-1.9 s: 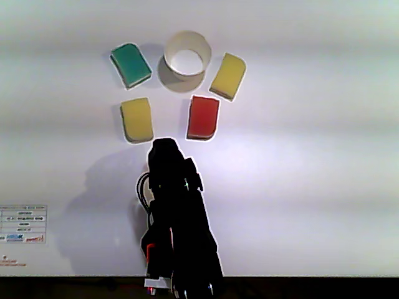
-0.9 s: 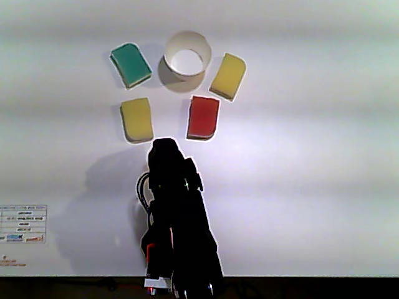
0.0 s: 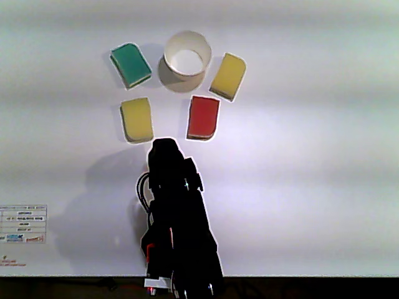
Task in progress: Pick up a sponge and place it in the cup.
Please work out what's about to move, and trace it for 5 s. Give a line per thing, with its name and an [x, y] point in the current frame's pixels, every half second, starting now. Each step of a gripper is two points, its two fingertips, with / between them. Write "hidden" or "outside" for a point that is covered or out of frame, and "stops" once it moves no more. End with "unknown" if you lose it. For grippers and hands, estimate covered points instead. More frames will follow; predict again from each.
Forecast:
black robot gripper: [163, 156]/[170, 155] [166, 155]/[172, 155] [169, 154]/[175, 154] [181, 153]/[187, 153] [185, 153]/[191, 154] [189, 146]/[196, 147] [196, 117]/[206, 118] [206, 95]/[220, 98] [216, 77]/[235, 82] [222, 74]/[247, 81] [222, 66]/[247, 73]

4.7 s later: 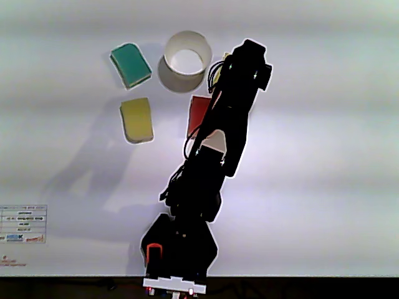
yellow sponge: [228, 77] hidden [238, 45] [241, 40] [234, 53] [230, 45] [210, 37] [199, 41] [199, 49] [190, 57] [189, 58]
black robot gripper: [223, 72]/[249, 80] [221, 61]/[246, 68] [226, 48]/[248, 54] [229, 43]/[249, 50] [223, 55]/[241, 61] [220, 48]/[238, 54] [200, 41]/[219, 46] [188, 45]/[208, 48] [189, 51]/[209, 55] [185, 53]/[210, 57] [185, 56]/[211, 60]

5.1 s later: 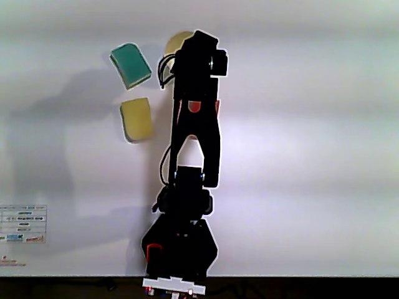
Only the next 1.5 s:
black robot gripper: [185, 57]/[211, 61] [176, 111]/[200, 115] [183, 148]/[203, 151] [188, 153]/[204, 156]

